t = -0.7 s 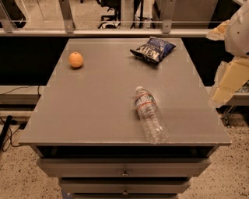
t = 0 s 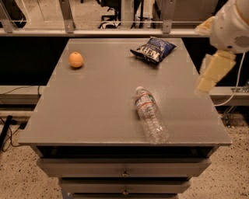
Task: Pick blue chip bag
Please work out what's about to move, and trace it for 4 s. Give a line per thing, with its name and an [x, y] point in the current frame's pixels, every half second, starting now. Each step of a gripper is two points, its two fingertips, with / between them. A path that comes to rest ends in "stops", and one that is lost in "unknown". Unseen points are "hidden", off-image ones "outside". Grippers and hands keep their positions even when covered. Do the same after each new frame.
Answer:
blue chip bag: [153, 51] [153, 51] [153, 51] [153, 51] [153, 51] [153, 50] [152, 50] [144, 43] [132, 36]
robot gripper: [200, 94]/[195, 31] [175, 74]/[176, 23] [155, 62]/[161, 29] [142, 58]/[150, 39] [135, 58]/[146, 44] [138, 53]/[144, 44] [141, 48]/[142, 44] [138, 36]/[138, 32] [129, 26]/[128, 22]

